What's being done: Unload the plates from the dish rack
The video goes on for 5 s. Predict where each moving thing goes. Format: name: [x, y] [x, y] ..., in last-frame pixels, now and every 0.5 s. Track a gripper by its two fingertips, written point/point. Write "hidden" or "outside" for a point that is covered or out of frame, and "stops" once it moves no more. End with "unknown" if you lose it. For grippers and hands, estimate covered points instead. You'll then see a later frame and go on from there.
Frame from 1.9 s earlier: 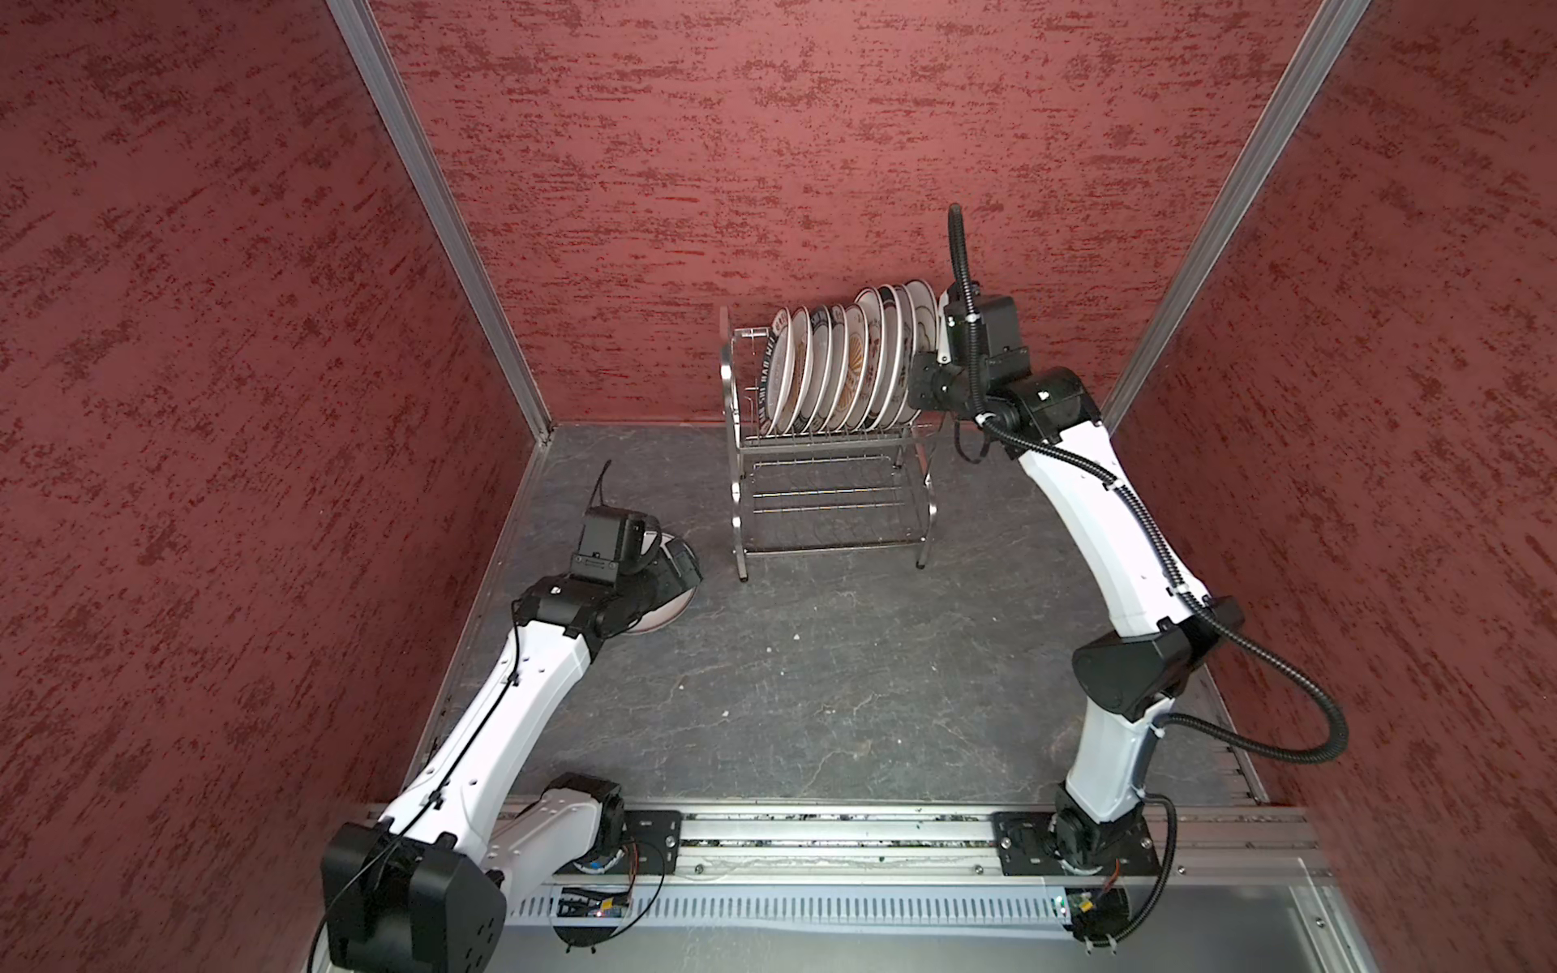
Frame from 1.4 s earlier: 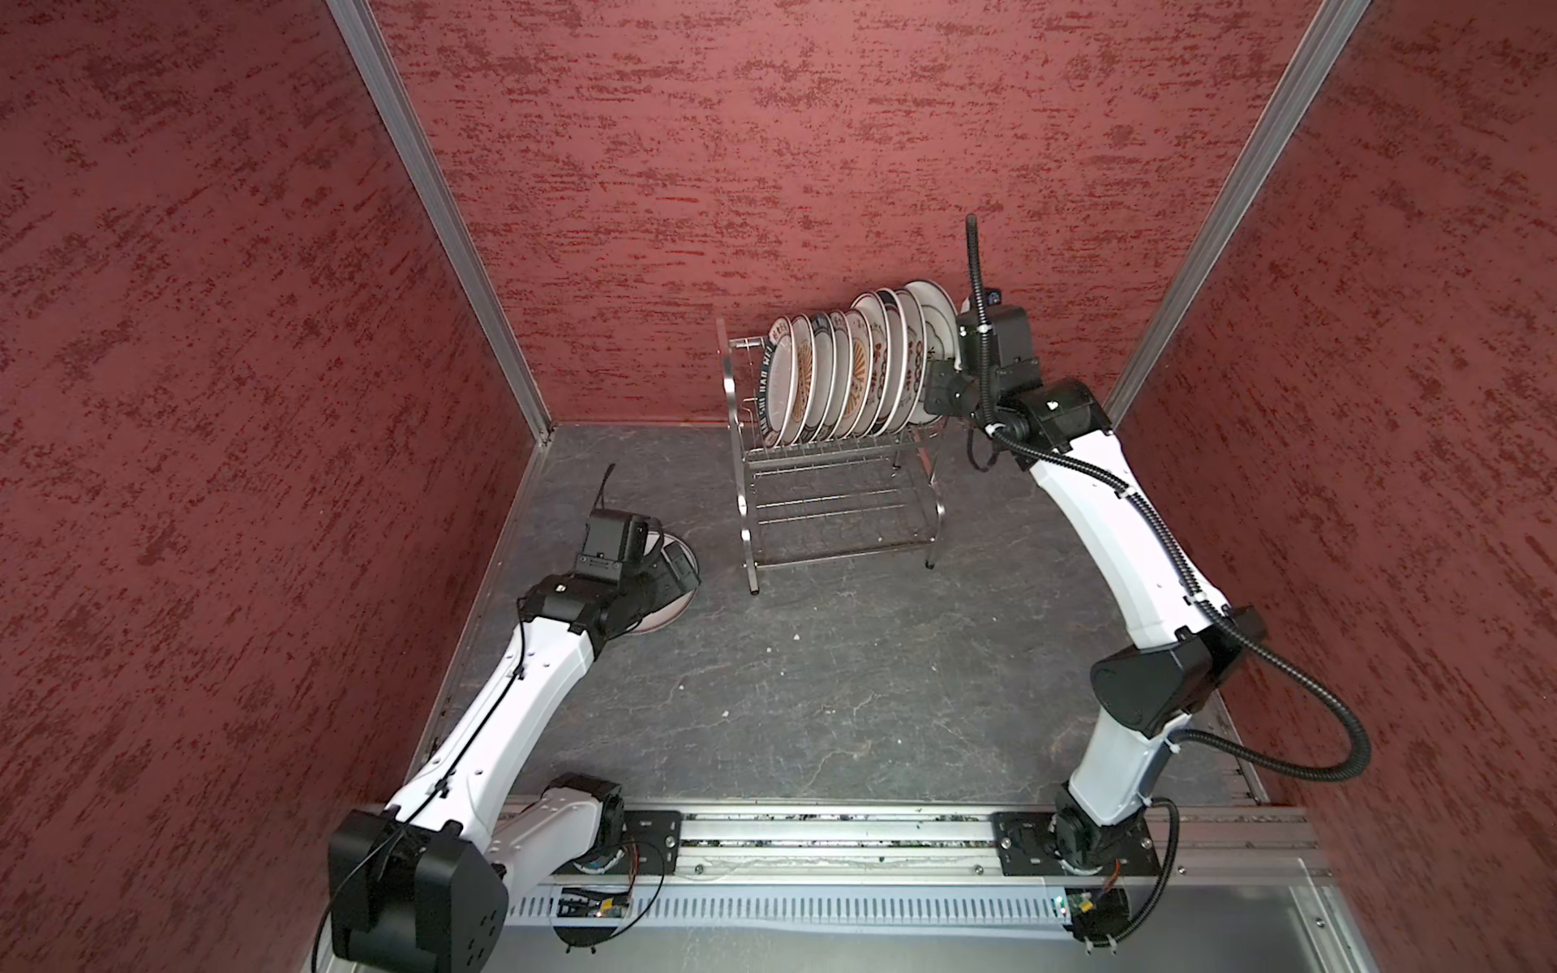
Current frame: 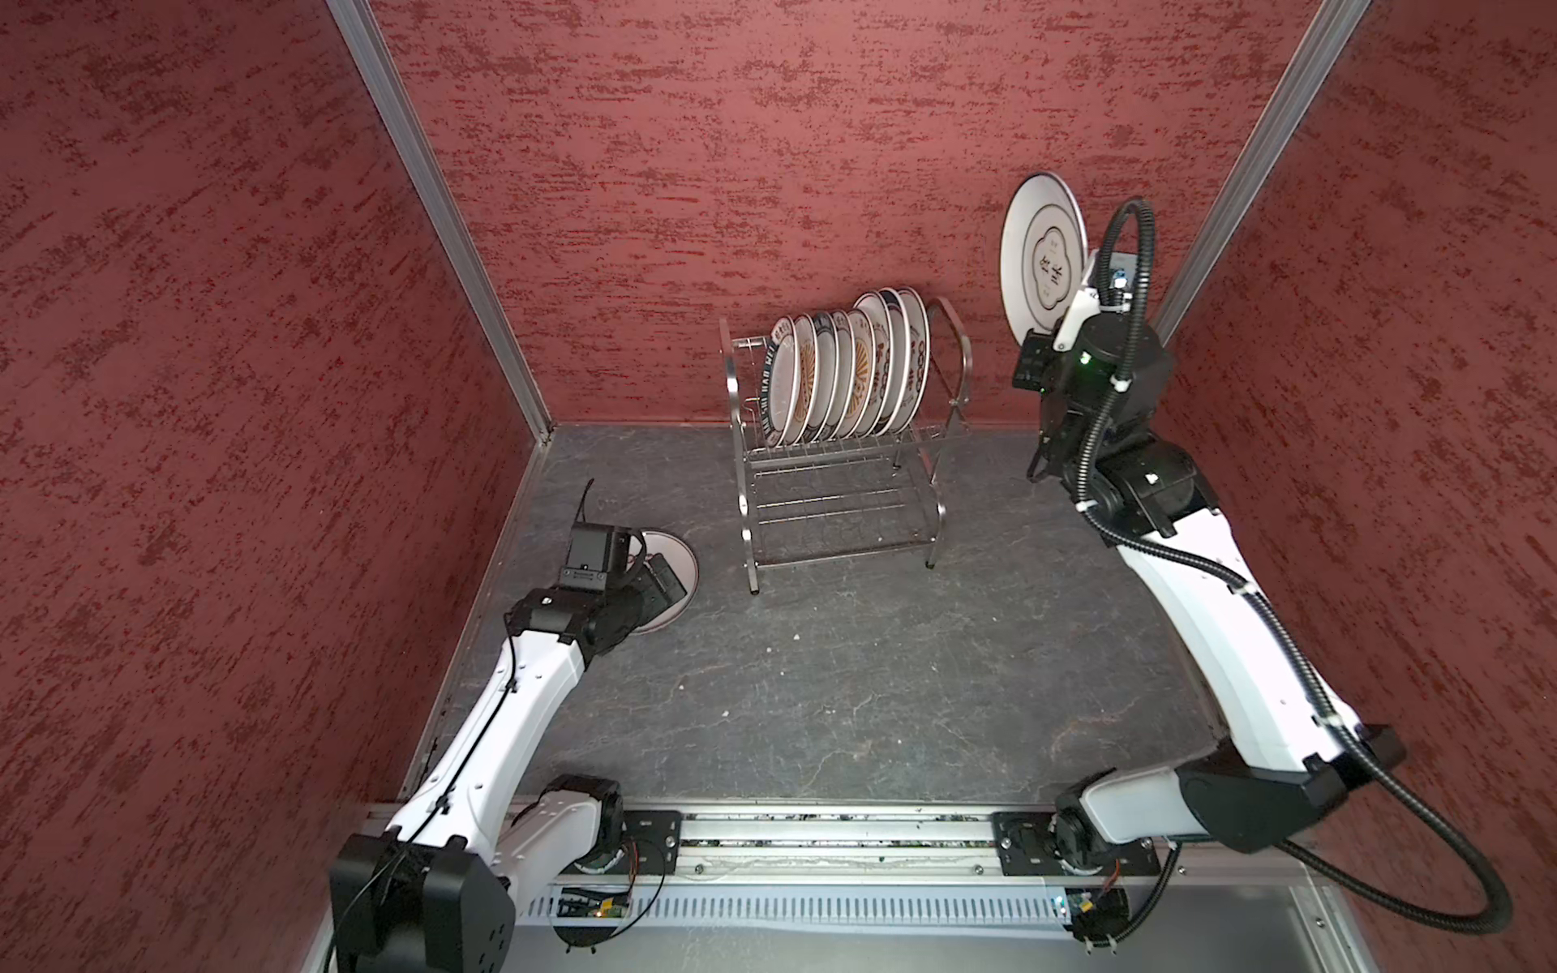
white plate with black emblem: [1044, 260] [1064, 389] [1059, 502] [956, 555] [893, 572] [861, 579] [827, 589] [813, 591] [810, 589] [788, 598] [741, 600]
robot's left gripper: [622, 619]/[674, 582] [620, 610]/[672, 573] [644, 614]/[693, 580] [686, 629]/[733, 600] [736, 638]/[782, 616] [760, 625]/[801, 604] [768, 615]/[791, 602] [764, 612]/[770, 608] [761, 603]/[764, 601] [737, 608]/[740, 607] [693, 620]/[695, 618]
robot's right gripper: [1072, 313]/[1077, 314] [1149, 395]/[1155, 397] [1081, 546]/[1086, 548] [969, 595]/[972, 596] [923, 599]/[925, 601] [892, 604]/[894, 605] [859, 611]/[861, 613] [845, 615]/[847, 616] [834, 613]/[843, 620] [825, 604]/[838, 614] [833, 591]/[853, 606]

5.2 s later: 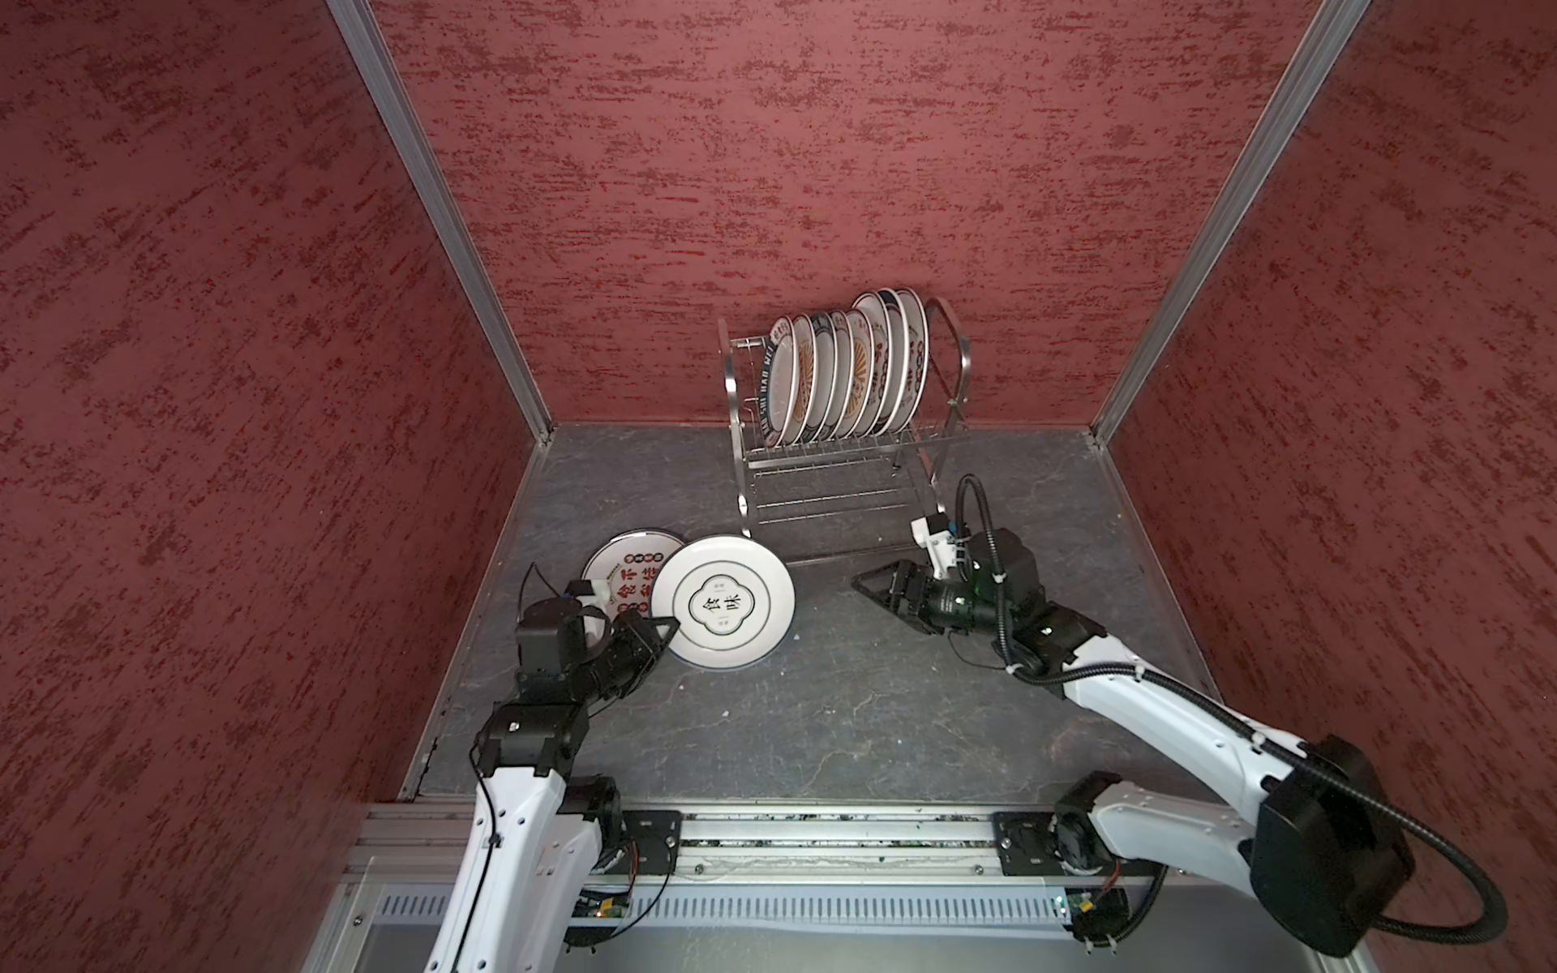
white plate with black emblem: [723, 601] [664, 585] [631, 585] [621, 589] [623, 591] [632, 591] [635, 591] [635, 589] [636, 586] stops
robot's left gripper: [675, 625]/[677, 622] [624, 620]/[624, 616] [594, 620]/[595, 616] [587, 621]/[588, 618] [590, 624]/[591, 621] [595, 616]/[597, 610] [597, 629]/[605, 611] [592, 628]/[607, 599] [591, 624]/[610, 590] [591, 618]/[617, 578] [592, 622]/[624, 574]
robot's right gripper: [853, 582]/[873, 597] [875, 579]/[898, 597] [891, 583]/[917, 601] [901, 578]/[928, 596] stops

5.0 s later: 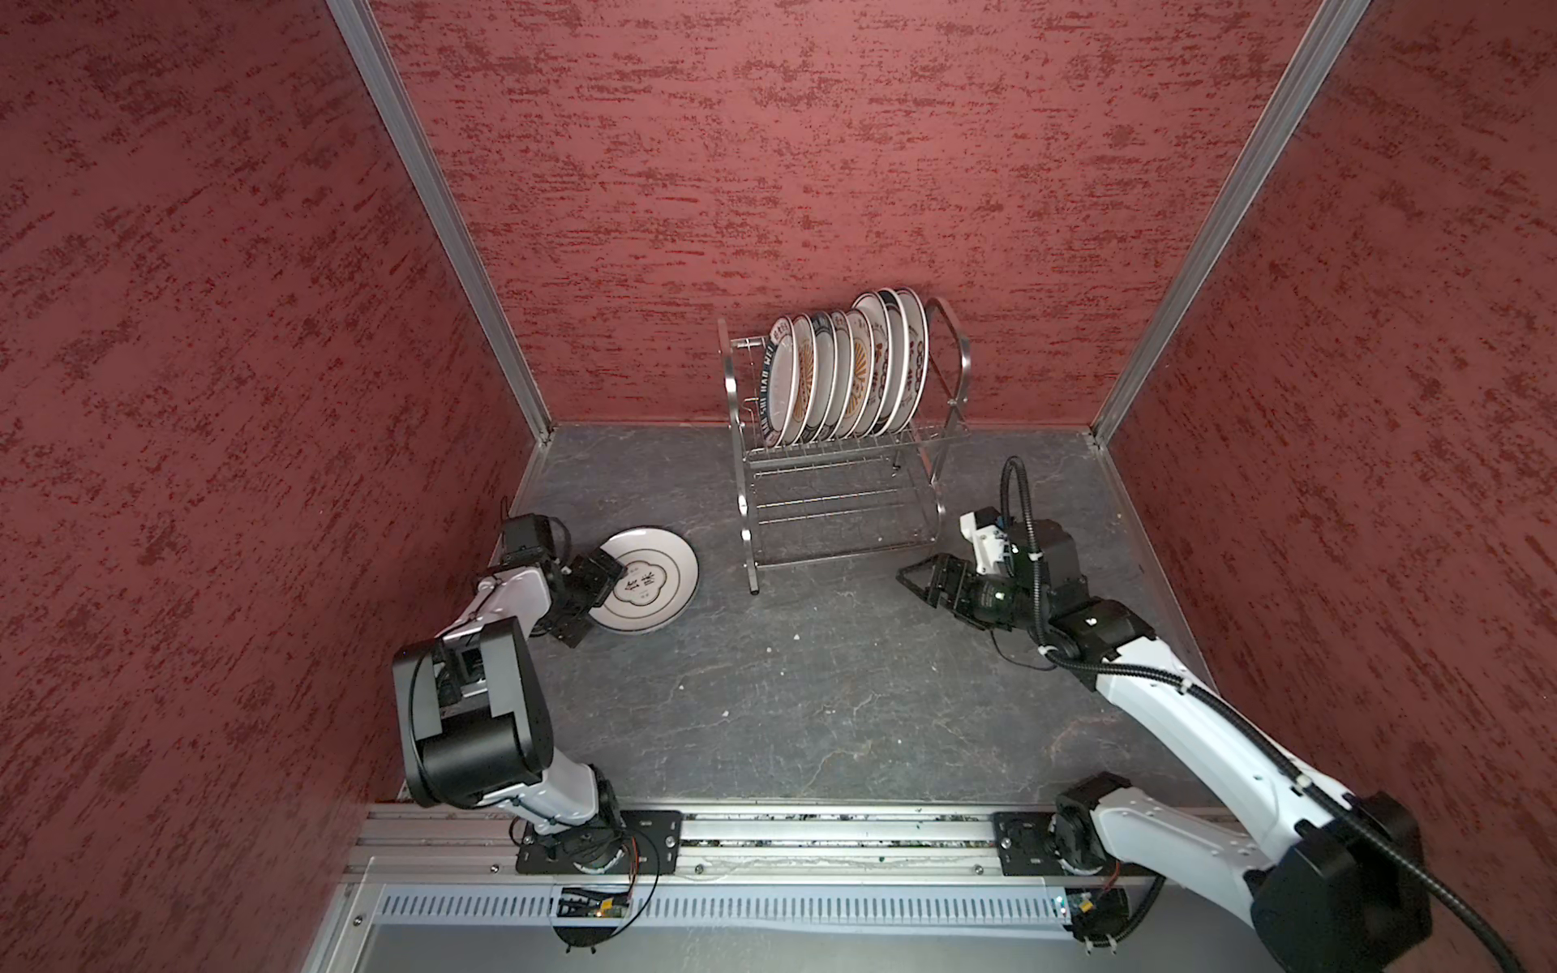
robot's left gripper: [592, 622]/[624, 574] [576, 617]/[610, 566] [593, 620]/[636, 572] [600, 620]/[645, 573] [602, 626]/[647, 579] [605, 628]/[648, 581] [607, 633]/[650, 586] stops
robot's right gripper: [898, 575]/[929, 592] [918, 507]/[958, 517] [919, 399]/[970, 402] [921, 369]/[970, 372] [926, 362]/[960, 364] [917, 354]/[945, 356] [916, 362]/[937, 363] [925, 363]/[938, 364] [933, 362]/[941, 363] [933, 360]/[938, 360] [933, 351]/[938, 351]

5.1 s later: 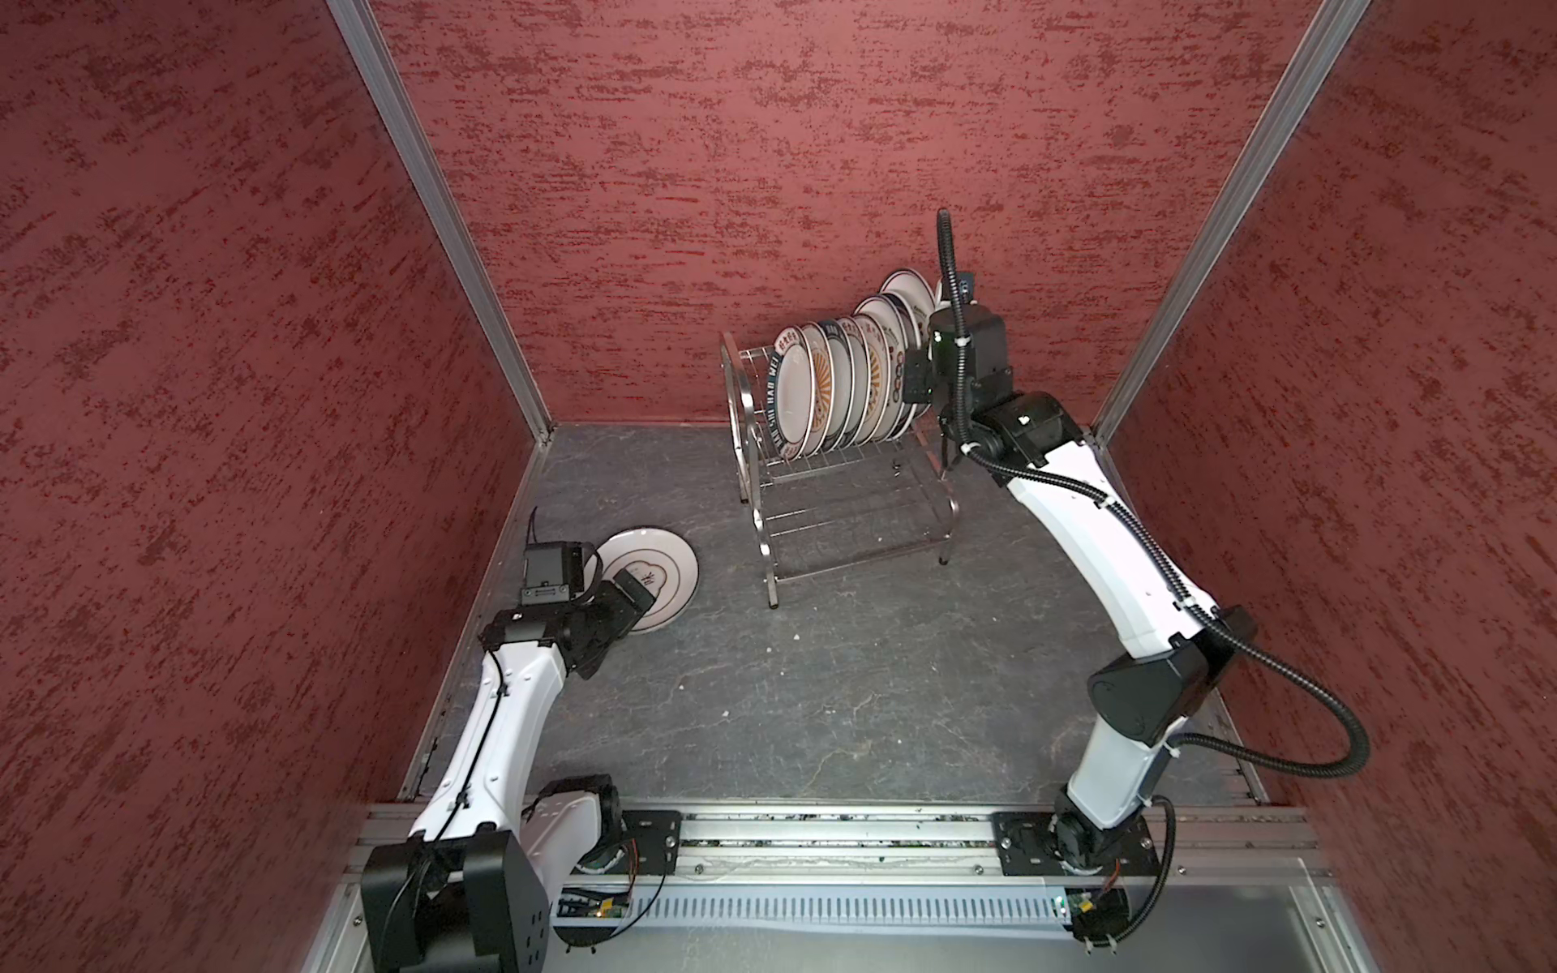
white plate with red characters: [910, 338] [925, 316] [966, 270] [1072, 364] [1090, 457] [975, 548] [909, 582] [876, 579] [843, 575] [822, 575] [815, 576]
robot's left gripper: [607, 644]/[649, 596] [595, 638]/[638, 589] [603, 637]/[645, 589] [622, 631]/[665, 586] [650, 626]/[695, 587] [685, 623]/[732, 591] [701, 619]/[746, 587] [723, 609]/[762, 579] [741, 599]/[775, 572] [761, 588]/[780, 574] [769, 586]/[773, 583]
robot's right gripper: [934, 348]/[940, 348] [954, 330]/[959, 330] [1001, 295]/[1007, 294] [1133, 343]/[1141, 344] [1117, 500]/[1123, 501] [996, 584]/[1000, 585] [915, 595]/[917, 596] [887, 582]/[889, 583] [866, 580]/[868, 582] [853, 583]/[855, 585] [848, 581]/[850, 583]

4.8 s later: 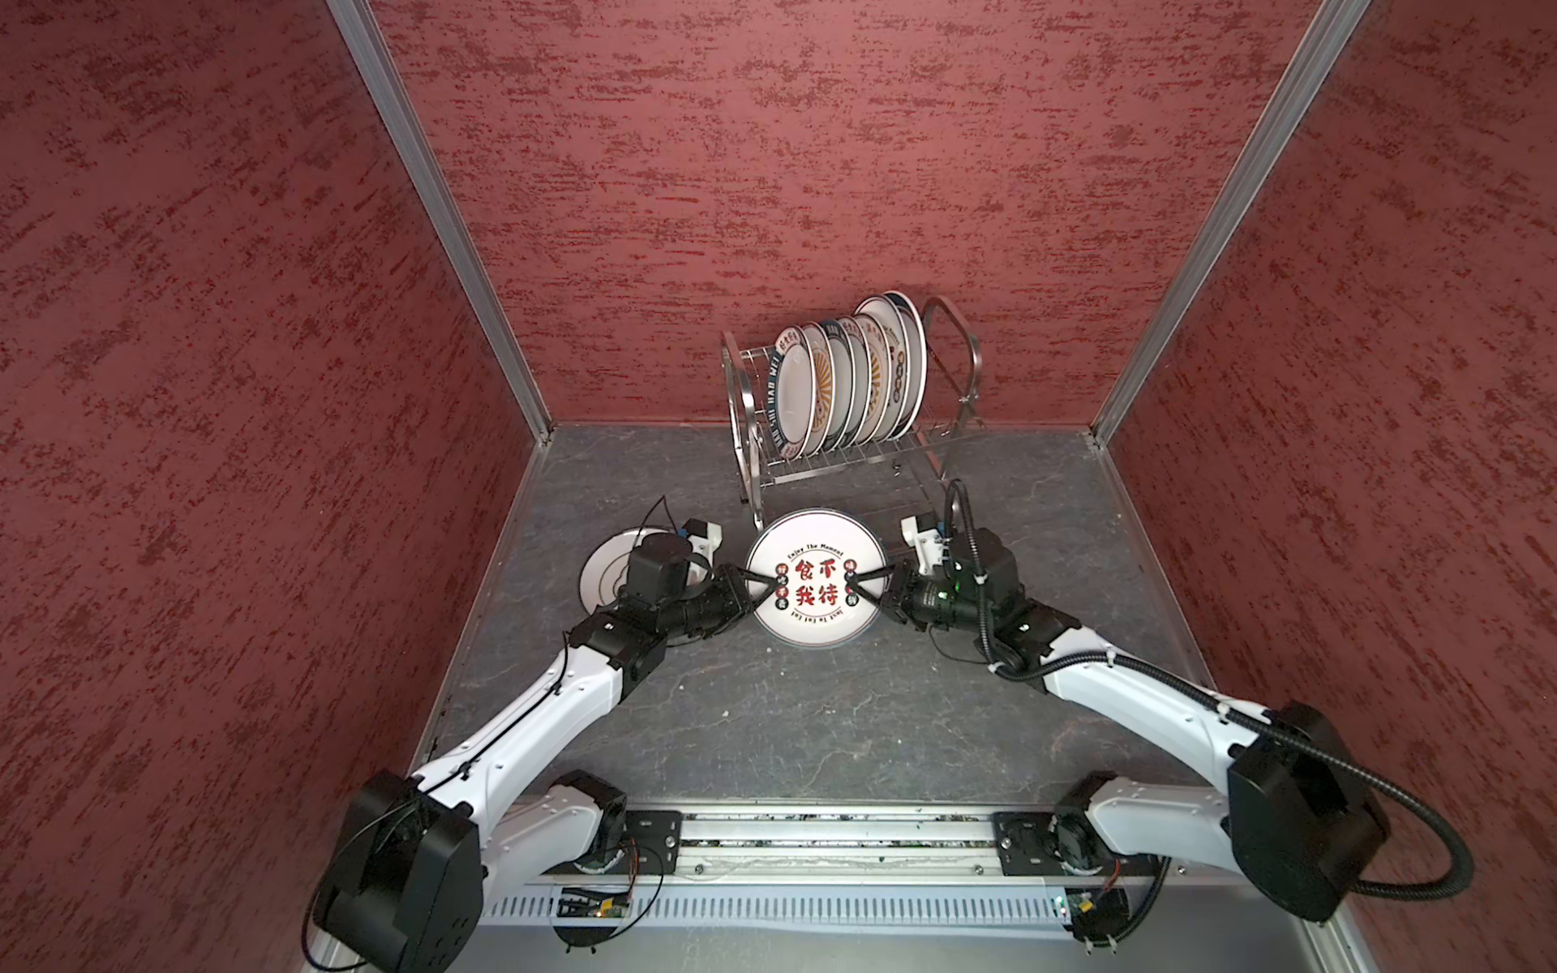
white plate with red characters: [815, 577] [815, 574] [778, 582] [706, 578] [659, 578] [633, 583] [624, 588] [620, 586] [626, 585] [631, 584] [637, 579]
robot's left gripper: [768, 591]/[777, 584] [769, 583]/[772, 581] [735, 592]/[737, 590] [651, 600]/[653, 597] [614, 605]/[615, 602] [595, 608]/[597, 604] [588, 609]/[589, 606] [585, 610]/[588, 605] [583, 616]/[590, 602] stops
robot's right gripper: [847, 583]/[849, 585] [845, 580]/[850, 586] [840, 567]/[860, 582] [878, 555]/[922, 575] [926, 555]/[982, 580] [937, 563]/[993, 587] [936, 566]/[991, 589] [935, 566]/[989, 590] stops

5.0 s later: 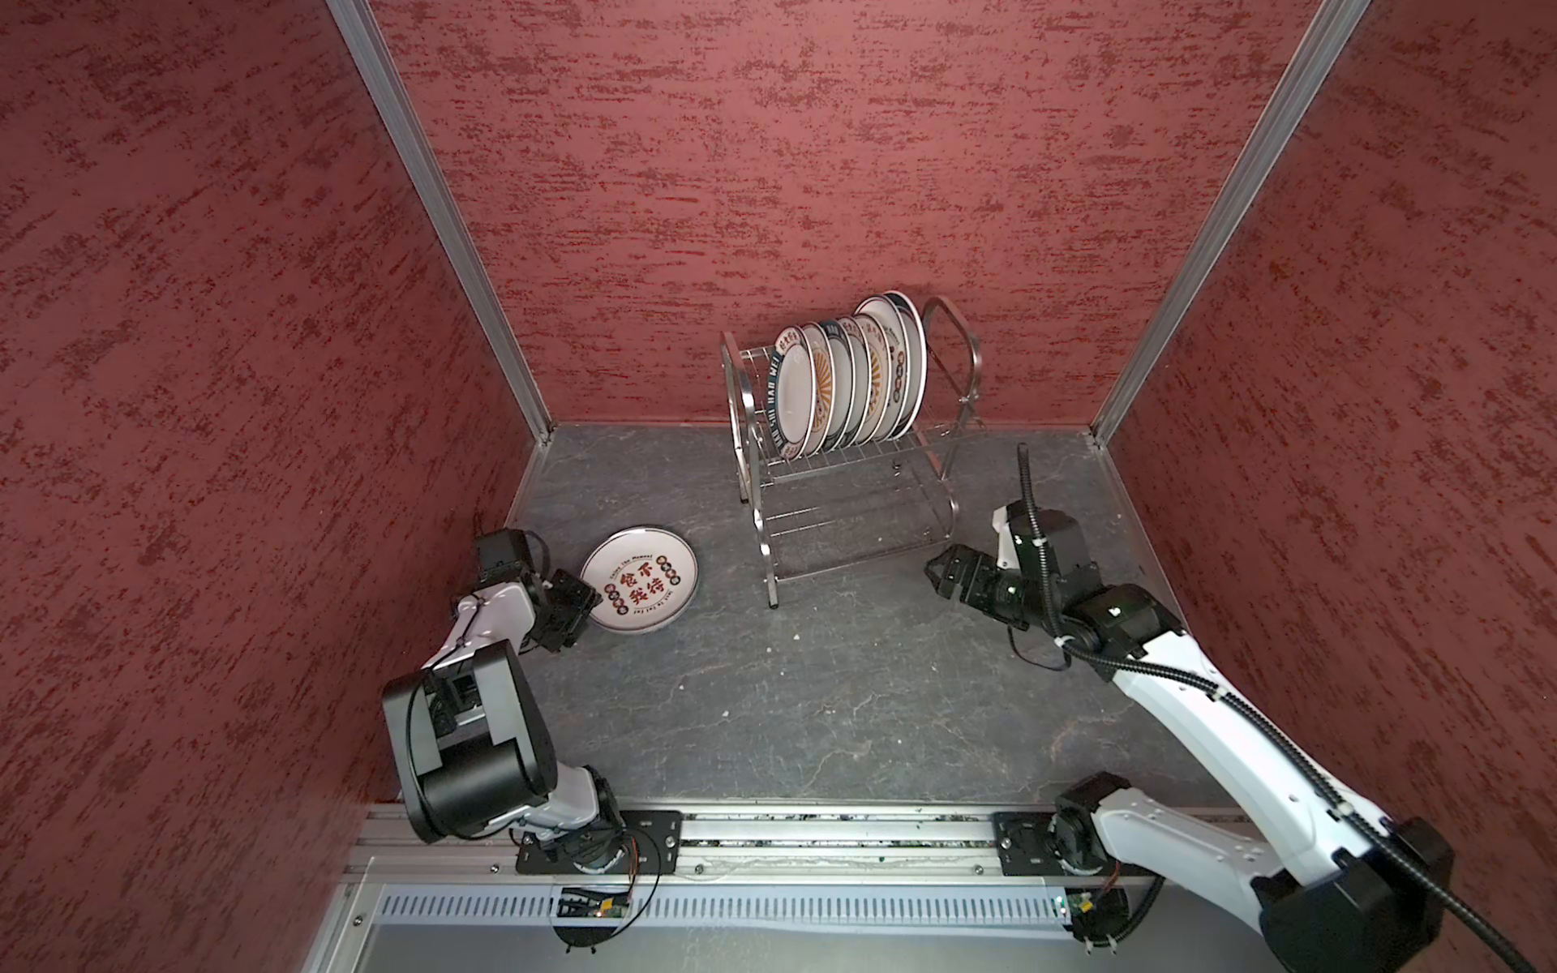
robot's left gripper: [586, 623]/[600, 599] [580, 628]/[602, 596] [556, 632]/[591, 578] [580, 624]/[618, 573] [629, 621]/[673, 578] [621, 613]/[671, 573] [602, 608]/[655, 568] stops
robot's right gripper: [928, 567]/[979, 590] [928, 569]/[979, 592] [958, 509]/[1017, 525] [944, 375]/[1008, 380] [920, 369]/[973, 371] [919, 370]/[962, 370] [916, 364]/[947, 363] [910, 374]/[937, 373] [904, 380]/[928, 379] [908, 379]/[926, 379] [916, 376]/[928, 376]

